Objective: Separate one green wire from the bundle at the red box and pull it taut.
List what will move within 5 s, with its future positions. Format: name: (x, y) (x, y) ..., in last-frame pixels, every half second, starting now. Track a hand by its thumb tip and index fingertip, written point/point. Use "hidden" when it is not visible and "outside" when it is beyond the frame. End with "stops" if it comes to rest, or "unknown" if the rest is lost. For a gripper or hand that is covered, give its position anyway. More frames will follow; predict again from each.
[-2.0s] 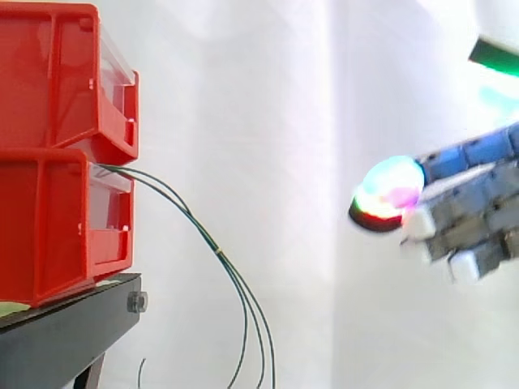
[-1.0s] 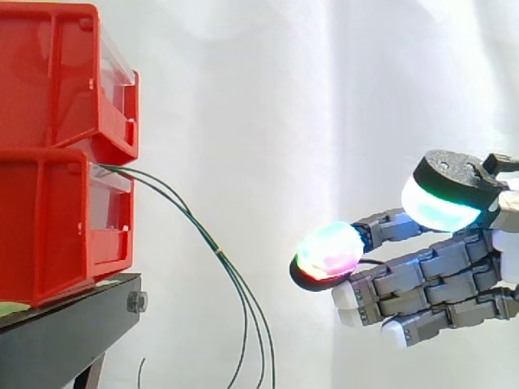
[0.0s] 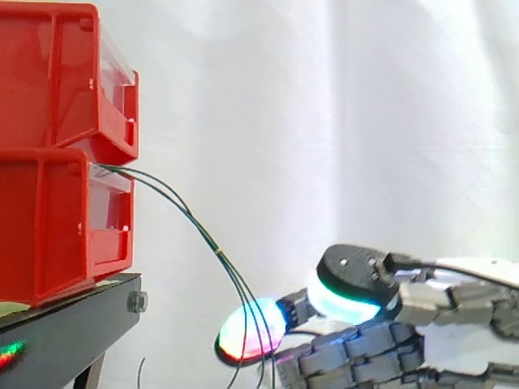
bundle of green wires: (226, 262) (226, 262) (228, 262) (231, 261) (230, 261) (227, 262) (242, 252) (270, 228) (248, 256) (256, 250) (290, 219)
five-fingered robot hand: (321, 301)/(233, 340) (282, 331)/(182, 369) (272, 312)/(160, 360) (278, 269)/(164, 330) (284, 241)/(174, 308) (283, 240)/(178, 306) (281, 216)/(178, 282) (274, 172)/(180, 240) (281, 218)/(195, 288) (286, 225)/(216, 285) (287, 203)/(242, 237)

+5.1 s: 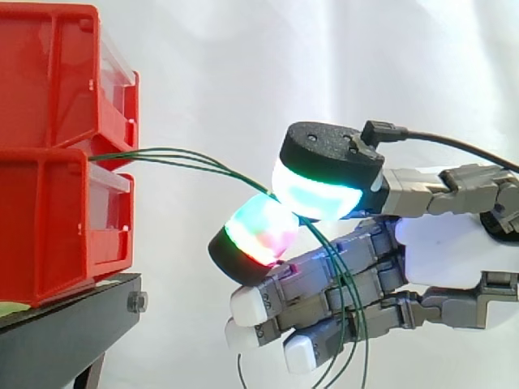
bundle of green wires: (297, 213) (304, 215) (307, 194) (310, 195) (311, 197) (310, 198) (314, 190) (316, 187) (318, 184) (319, 183) (327, 184)
five-fingered robot hand: (287, 199)/(247, 228) (297, 203)/(251, 224) (277, 169)/(246, 199) (278, 165)/(246, 202) (280, 171)/(247, 202) (281, 193)/(248, 197) (278, 133)/(247, 193) (276, 135)/(251, 190) (274, 137)/(254, 187) (270, 147)/(260, 186) (273, 147)/(261, 186)

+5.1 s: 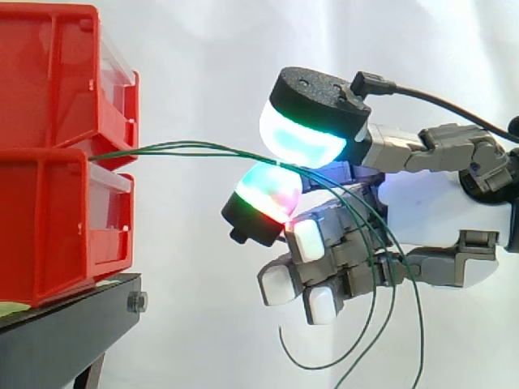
bundle of green wires: (328, 184) (324, 195) (318, 208) (317, 212) (316, 218) (320, 219) (324, 224) (326, 233) (328, 229) (332, 223) (337, 216)
five-fingered robot hand: (274, 146)/(261, 186) (276, 162)/(268, 197) (289, 158)/(282, 203) (299, 158)/(284, 205) (295, 178)/(271, 225) (294, 174)/(259, 241) (292, 183)/(248, 257) (286, 204)/(241, 274) (287, 189)/(250, 265) (299, 194)/(272, 251) (311, 199)/(294, 237)

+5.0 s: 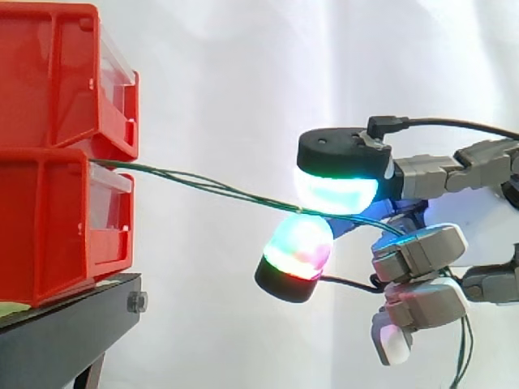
bundle of green wires: (337, 216) (336, 194) (336, 182) (333, 188) (333, 182) (335, 182) (334, 182) (333, 179) (335, 175) (332, 175) (330, 173)
five-fingered robot hand: (311, 199)/(294, 237) (304, 175)/(284, 212) (302, 161)/(280, 198) (304, 172)/(281, 199) (305, 158)/(283, 197) (301, 160)/(288, 195) (304, 164)/(290, 192) (305, 160)/(292, 189) (300, 151)/(294, 190) stops

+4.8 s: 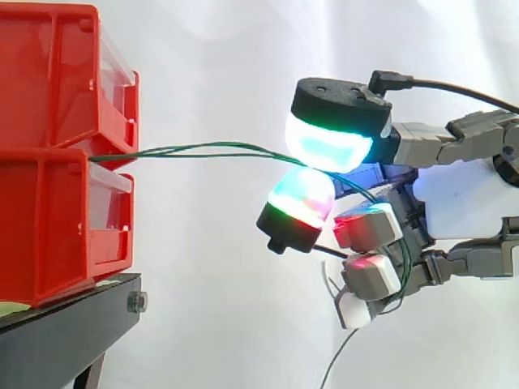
bundle of green wires: (328, 173) (332, 173) (334, 168) (335, 166) (331, 184) (331, 179) (333, 176) (333, 176) (333, 176) (332, 181) (333, 173)
five-fingered robot hand: (301, 154)/(298, 190) (303, 154)/(297, 188) (298, 135)/(296, 183) (295, 143)/(295, 180) (303, 159)/(293, 196) (300, 142)/(288, 190) (301, 152)/(290, 187) (302, 153)/(292, 187) (302, 154)/(295, 187) (303, 160)/(296, 190) (301, 152)/(294, 185)

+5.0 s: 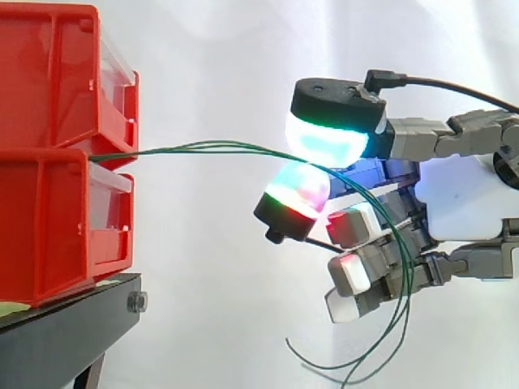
bundle of green wires: (333, 173) (335, 172) (329, 173) (327, 171) (329, 173) (337, 175) (350, 175) (362, 176) (364, 196) (358, 235) (350, 202)
five-fingered robot hand: (301, 152)/(294, 185) (307, 141)/(294, 184) (310, 164)/(294, 185) (308, 152)/(294, 184) (304, 147)/(294, 185) (303, 152)/(293, 186) (305, 147)/(292, 186) (306, 143)/(290, 186) (321, 153)/(301, 207) (364, 220)/(351, 281) (343, 168)/(325, 227)

